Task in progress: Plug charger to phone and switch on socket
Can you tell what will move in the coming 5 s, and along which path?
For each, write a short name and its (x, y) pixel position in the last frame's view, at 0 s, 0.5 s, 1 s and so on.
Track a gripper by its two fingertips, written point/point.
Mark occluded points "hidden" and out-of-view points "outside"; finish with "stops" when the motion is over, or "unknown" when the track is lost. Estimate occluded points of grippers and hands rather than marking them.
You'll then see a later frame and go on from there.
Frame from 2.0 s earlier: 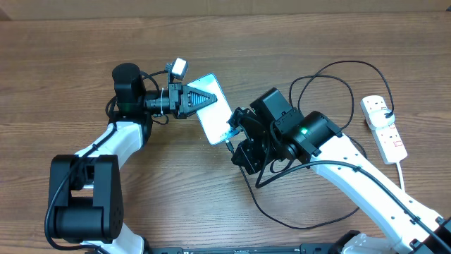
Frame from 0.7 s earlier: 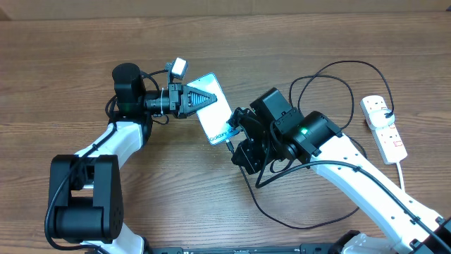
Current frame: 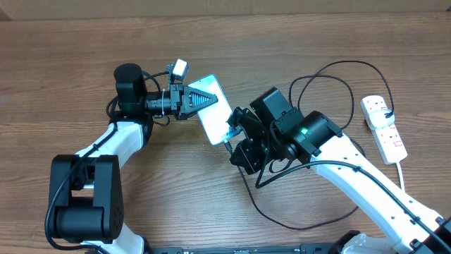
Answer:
Galaxy smartphone with blue screen: (214, 109) (214, 109) (214, 109) (214, 109) (214, 109) (214, 109) (212, 107) (212, 105) (215, 103) (213, 100) (211, 97)
robot's left gripper: (216, 100)/(216, 100) (216, 100)/(216, 100) (216, 100)/(216, 100) (216, 100)/(216, 100) (216, 100)/(216, 100) (216, 100)/(216, 100) (216, 100)/(216, 100) (214, 98)/(214, 98) (215, 92)/(215, 92) stops
robot's right gripper: (235, 161)/(235, 161) (238, 160)/(238, 160) (237, 161)/(237, 161) (237, 161)/(237, 161) (237, 160)/(237, 160) (235, 159)/(235, 159) (232, 154)/(232, 154) (226, 152)/(232, 148) (231, 152)/(243, 144) (234, 140)/(237, 138) (232, 133)/(232, 133)

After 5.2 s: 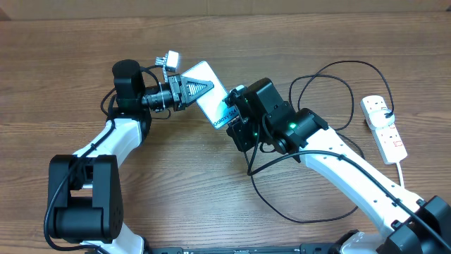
Galaxy smartphone with blue screen: (211, 95) (212, 95) (221, 102) (264, 116) (199, 116) (205, 138) (203, 141) stops
black charging cable: (319, 134) (318, 134) (319, 137) (326, 141) (308, 140) stops
robot's left gripper: (213, 87)/(213, 87) (214, 85)/(214, 85) (225, 92)/(225, 92) (261, 108)/(261, 108) (203, 109)/(203, 109) (211, 132)/(211, 132) (207, 137)/(213, 135) (200, 139)/(211, 135) (194, 140)/(207, 134) (176, 144)/(195, 139) (129, 87)/(160, 84)
robot's right gripper: (230, 130)/(231, 130) (222, 130)/(224, 129) (230, 134)/(255, 122) (311, 136)/(352, 126) (323, 136)/(367, 129) (320, 132)/(363, 128) (316, 125)/(357, 123) (303, 109)/(344, 109) (295, 103)/(334, 104) (297, 101)/(337, 103) (300, 44)/(340, 49)

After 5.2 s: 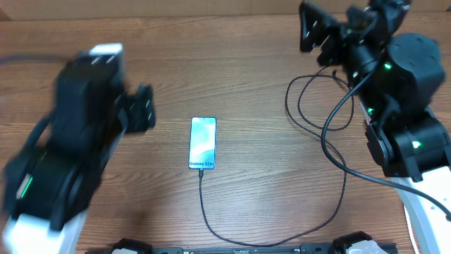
robot's left gripper: (99, 101)/(144, 97) (62, 153)/(119, 146) (27, 186)/(86, 165) outside outside outside outside outside outside outside outside
robot's right gripper: outside/(355, 3) (376, 31)/(441, 29) (424, 41)/outside (399, 49)/(432, 76) (447, 121)/(447, 121) (413, 121)/(413, 121) (393, 126)/(393, 126) (391, 128)/(391, 128) (391, 128)/(391, 128) (386, 132)/(386, 132) outside

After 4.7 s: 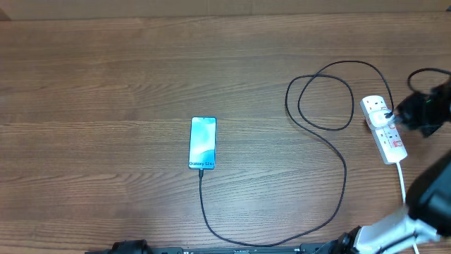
robot's left gripper: outside outside outside outside (82, 163)/(129, 160) (110, 143)/(149, 143) (121, 150)/(156, 148) stops
robot's right gripper: (398, 116)/(398, 116) outside outside outside outside outside outside outside outside outside outside

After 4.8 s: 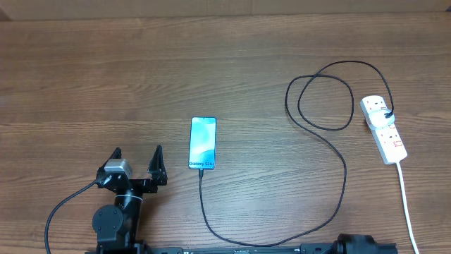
robot's right gripper: outside outside outside (381, 132)/(417, 138) (355, 133)/(385, 142) (348, 136)/(379, 147) (343, 138)/(379, 145) (335, 140)/(374, 143) stops

